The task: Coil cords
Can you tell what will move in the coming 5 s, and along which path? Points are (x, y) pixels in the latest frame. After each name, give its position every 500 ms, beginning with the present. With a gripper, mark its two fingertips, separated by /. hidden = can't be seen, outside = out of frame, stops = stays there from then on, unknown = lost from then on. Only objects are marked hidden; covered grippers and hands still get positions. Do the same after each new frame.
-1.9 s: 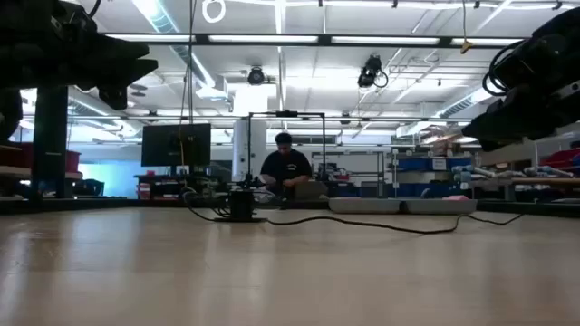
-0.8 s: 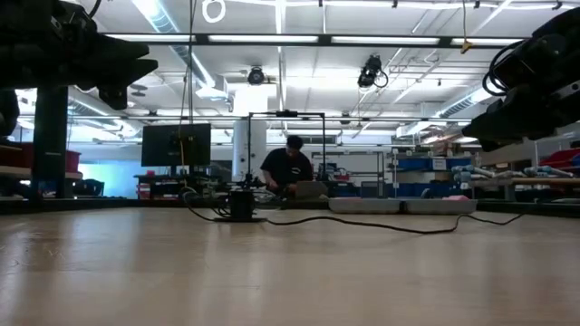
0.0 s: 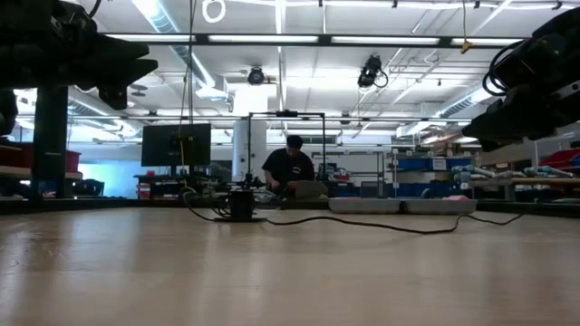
robot's right gripper: (464, 133)/(463, 133) (464, 133)/(463, 133) (464, 133)/(463, 133) (464, 133)/(463, 133) (464, 133)/(463, 133) (464, 133)/(463, 133) (464, 133)/(463, 133) (464, 133)/(463, 133) (464, 133)/(463, 133) (441, 105)/(441, 105) (412, 84)/(412, 84)

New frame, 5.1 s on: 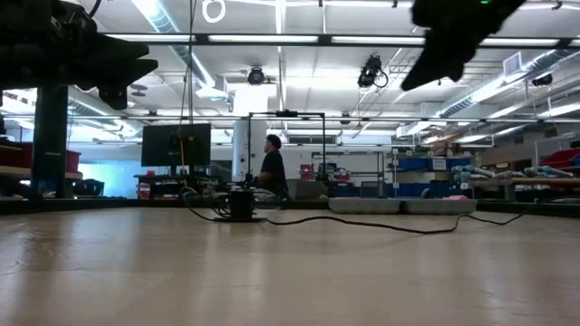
black spool with white labels: (241, 206) (240, 206) (238, 206) (237, 206) (235, 206) (231, 206) (229, 206) stops
robot's right gripper: (398, 89)/(398, 89) (320, 146)/(324, 150) (270, 179)/(278, 192) (253, 181)/(260, 195) (252, 187)/(260, 201) (249, 181)/(257, 195) (249, 182)/(256, 195) (250, 186)/(257, 196) (253, 191)/(253, 191) (281, 185)/(281, 185) (385, 104)/(385, 104)

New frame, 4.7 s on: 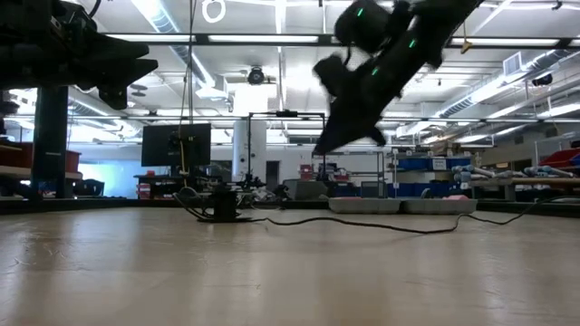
black spool with white labels: (225, 206) (225, 206) (225, 206) (225, 206) (216, 204) (206, 185) (260, 143) (335, 131) (360, 131) (355, 127) (350, 123)
thin black cord: (353, 223) (353, 223) (353, 223) (353, 223) (353, 223) (356, 221) (372, 222) (384, 227) (386, 229) (383, 230) (381, 230)
robot's left gripper: (158, 65)/(149, 52) (158, 65)/(149, 52) (158, 65)/(149, 52) (158, 65)/(149, 52) (158, 65)/(149, 51) (158, 65)/(149, 51) (157, 63)/(149, 50) (157, 61)/(149, 47) (158, 62)/(149, 48) (154, 37)/(145, 21) (160, 20)/(155, 3)
robot's right gripper: (320, 148)/(320, 148) (428, 87)/(429, 87) (411, 119)/(412, 121) (303, 150)/(314, 170) (231, 178)/(246, 202) (204, 181)/(205, 182) (278, 137)/(278, 138) (368, 127)/(368, 127) (381, 125)/(381, 125) (373, 121)/(373, 122) (368, 118)/(368, 119)

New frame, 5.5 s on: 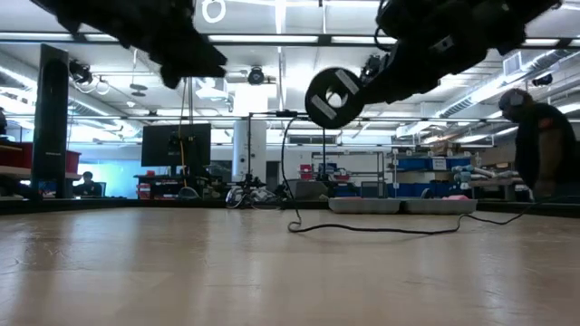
black spool with white labels: (334, 98) (304, 120) (284, 116) (283, 117) (290, 104) (268, 105) (237, 111) (213, 115) (213, 112) (212, 109) (212, 103)
thin black cord: (373, 230) (377, 228) (374, 228) (373, 228) (376, 228) (375, 227) (373, 226) (371, 224) (369, 223) stops
robot's left gripper: (229, 75)/(230, 64) (260, 97)/(263, 87) (262, 110)/(265, 103) (273, 127)/(275, 121) (277, 119)/(277, 119) (254, 131)/(254, 131) (225, 98)/(225, 98) (194, 120)/(194, 120) (192, 121)/(192, 121) (198, 124)/(198, 124) (198, 124)/(198, 124)
robot's right gripper: (353, 101)/(353, 101) (320, 117)/(320, 117) (299, 112)/(299, 112) (299, 114)/(299, 114) (303, 118)/(302, 119) (347, 97)/(347, 99) (379, 131)/(379, 132) (328, 157)/(328, 157) (250, 162)/(250, 162) (239, 180)/(247, 179) (228, 182)/(238, 180)

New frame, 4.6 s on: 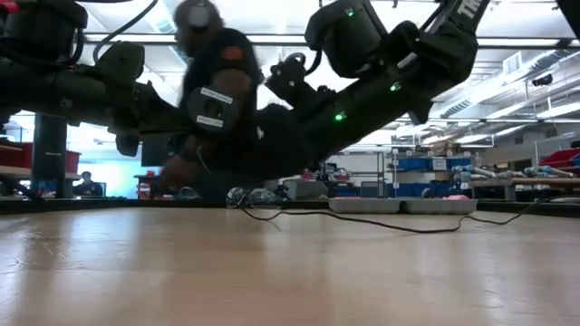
black spool with white labels: (212, 109) (212, 102) (212, 94) (212, 89) (212, 89) (210, 105) (210, 117) (210, 118) (210, 118) (210, 117) (211, 113)
thin black cord: (367, 222) (366, 220) (365, 219) (364, 216) (364, 208) (364, 202) (363, 209) (362, 216) stops
robot's left gripper: (198, 124)/(198, 124) (199, 124)/(199, 124) (200, 117)/(200, 117) (202, 99)/(202, 99) (202, 99)/(202, 99) (201, 110)/(201, 109) (197, 129)/(197, 129) (198, 128)/(198, 128) (197, 129)/(198, 128) (198, 126)/(198, 126) (199, 123)/(199, 123)
robot's right gripper: (233, 180)/(242, 179) (228, 182)/(238, 180) (232, 185)/(240, 180) (233, 185)/(241, 180) (232, 181)/(233, 181) (202, 151)/(202, 151) (222, 100)/(222, 100) (260, 143)/(260, 143) (279, 177)/(279, 177) (253, 165)/(257, 166) (228, 170)/(237, 170)

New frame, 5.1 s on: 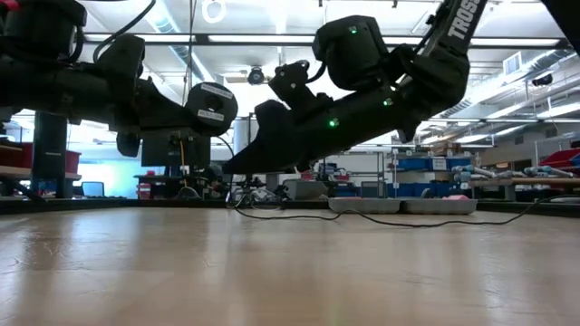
black spool with white labels: (211, 110) (209, 117) (208, 129) (209, 126) (211, 112) (210, 109) (209, 105) (209, 103) (209, 104) (214, 124) (221, 147)
robot's left gripper: (199, 120)/(199, 120) (197, 128)/(197, 128) (194, 140)/(194, 140) (196, 135)/(196, 135) (199, 122)/(199, 122) (197, 122)/(197, 122) (198, 114)/(198, 114) (198, 114)/(198, 114) (198, 114)/(198, 114) (198, 132)/(199, 132) (206, 156)/(206, 156)
robot's right gripper: (225, 169)/(234, 170) (209, 135)/(210, 135) (185, 107)/(185, 107) (238, 101)/(238, 101) (253, 173)/(255, 174) (282, 175)/(283, 175) (285, 164)/(286, 164) (248, 175)/(253, 174) (232, 170)/(232, 170) (200, 136)/(200, 136) (219, 116)/(219, 116)

